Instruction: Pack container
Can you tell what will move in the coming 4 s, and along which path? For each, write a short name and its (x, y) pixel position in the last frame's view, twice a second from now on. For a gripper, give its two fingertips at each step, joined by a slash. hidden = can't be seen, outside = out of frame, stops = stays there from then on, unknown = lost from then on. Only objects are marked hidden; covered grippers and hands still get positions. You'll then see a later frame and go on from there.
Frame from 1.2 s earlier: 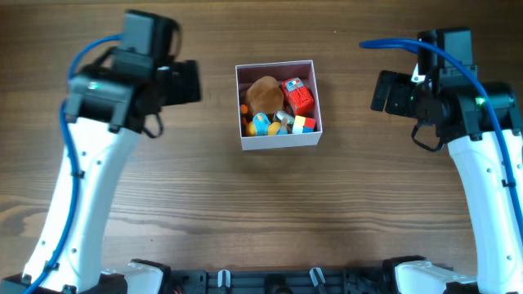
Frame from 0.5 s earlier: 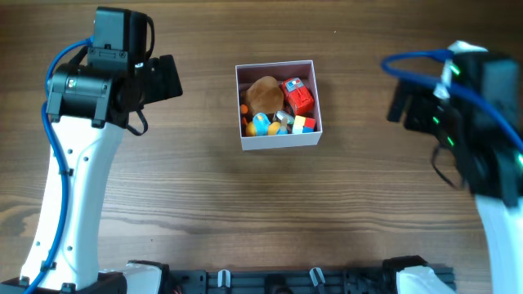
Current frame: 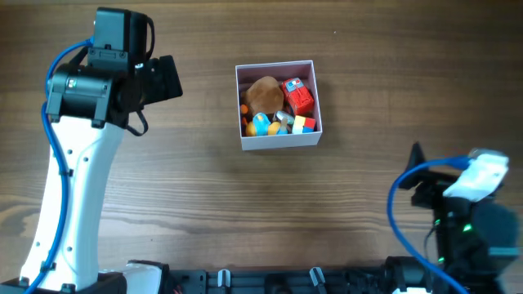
robot's left gripper: (116, 87)/(166, 76) (116, 87)/(166, 77) (116, 87)/(166, 77) (114, 87)/(165, 77) (81, 132)/(129, 112) (119, 171)/(158, 159) (127, 175)/(165, 164) stops
robot's right gripper: (414, 148)/(465, 157) (384, 172)/(426, 179) (379, 174)/(419, 182) stops

